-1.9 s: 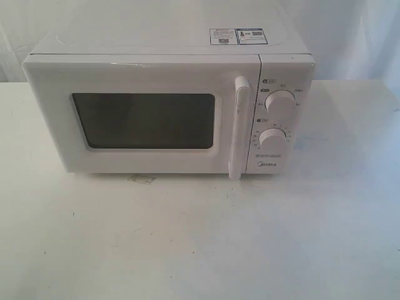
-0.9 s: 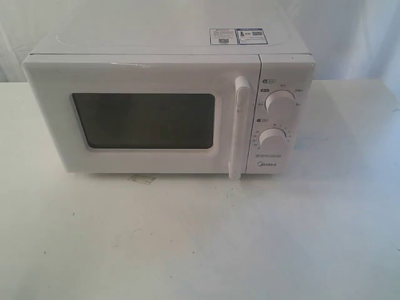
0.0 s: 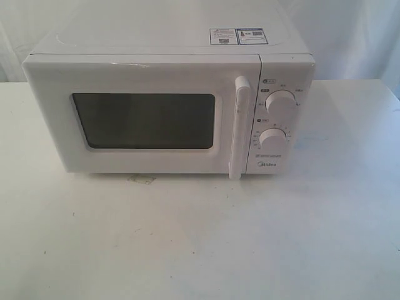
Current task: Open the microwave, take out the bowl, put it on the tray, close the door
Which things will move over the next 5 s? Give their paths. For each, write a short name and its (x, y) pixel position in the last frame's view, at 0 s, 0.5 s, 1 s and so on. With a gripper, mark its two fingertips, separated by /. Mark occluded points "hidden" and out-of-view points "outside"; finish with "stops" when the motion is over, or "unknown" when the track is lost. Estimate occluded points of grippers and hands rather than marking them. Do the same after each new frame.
robot's right gripper: outside outside outside (236, 185)/(236, 185) (246, 114)/(246, 114) (249, 138)/(249, 138) (251, 131)/(254, 129) (246, 123)/(259, 106) (239, 122)/(256, 96) (218, 123)/(238, 100) (216, 126)/(234, 108)

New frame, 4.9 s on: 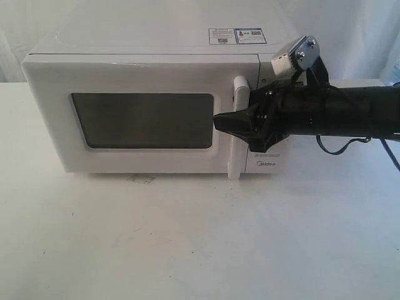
robot's right gripper: (215, 126)/(234, 107) (213, 136)/(229, 114) (214, 146)/(229, 118) (222, 147)/(237, 122) (228, 132)/(241, 120) (234, 129)/(243, 120) (236, 131)/(242, 123) (237, 96)/(247, 85) (235, 113)/(251, 97) (227, 110)/(243, 94) (214, 127)/(229, 110)

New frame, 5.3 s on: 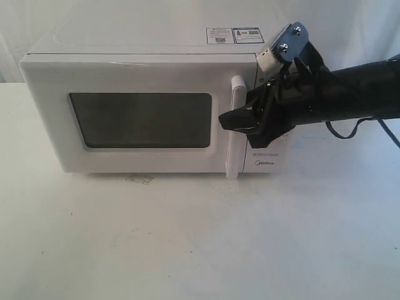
white microwave door: (142, 116) (139, 127) (139, 127) (130, 143) (125, 149) (122, 151) (107, 161) (84, 175) (68, 180) (36, 187) (36, 187)
robot's right gripper: (212, 129)/(226, 111) (206, 147)/(208, 140) (208, 163)/(217, 137) (221, 191)/(228, 166) (257, 191)/(264, 179) (242, 131)/(242, 131) (211, 175)/(211, 175) (178, 164)/(178, 164) (116, 218)/(116, 218) (132, 184)/(132, 184) (107, 121)/(107, 121)

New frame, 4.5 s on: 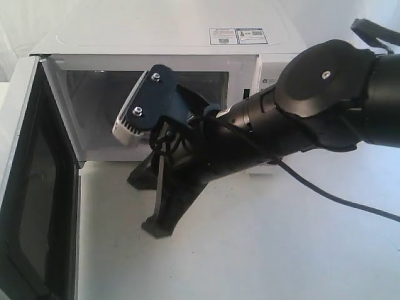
robot's right gripper: (132, 184)/(132, 184) (107, 121)/(107, 121) (75, 208)/(75, 208) (115, 137)/(115, 137) (149, 147)/(149, 147) (142, 156)/(146, 123) (133, 156)/(139, 114) (141, 144)/(150, 103) (148, 162)/(155, 123) (144, 149)/(152, 109) (152, 150)/(161, 113)

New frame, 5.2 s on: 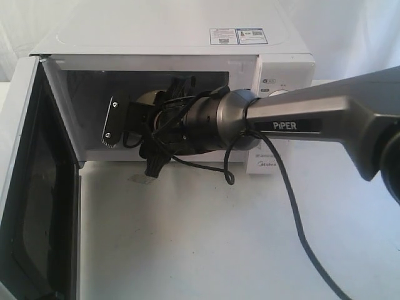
cream bowl: (166, 112) (166, 112) (165, 103) (162, 98) (154, 111) hidden hidden hidden (299, 193) (292, 196) (302, 193)
robot's right gripper: (150, 145)/(160, 111) (149, 147)/(156, 120) (153, 135)/(153, 133) (143, 119)/(144, 116) (133, 150)/(134, 148) (149, 201)/(150, 199) (256, 245)/(258, 242) (265, 202)/(267, 200) (258, 201)/(260, 200) (258, 201)/(260, 199) (273, 204)/(275, 202)

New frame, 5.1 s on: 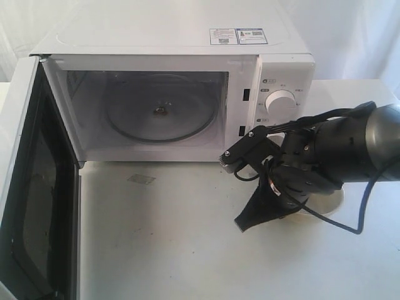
white microwave door: (36, 187) (36, 187) (36, 187) (36, 187) (36, 187) (36, 187) (36, 187) (36, 187) (104, 160) (141, 121) (145, 116)
robot's left gripper: outside outside outside outside outside outside outside outside (11, 186)/(13, 186) outside outside
robot's right gripper: (272, 205)/(275, 202) (262, 209)/(278, 196) (278, 174)/(279, 173) (290, 211)/(291, 211) (317, 191)/(317, 191) outside (398, 215)/(398, 215) (398, 199)/(398, 199) (332, 207)/(332, 207) (229, 110)/(229, 110) (199, 87)/(199, 87)

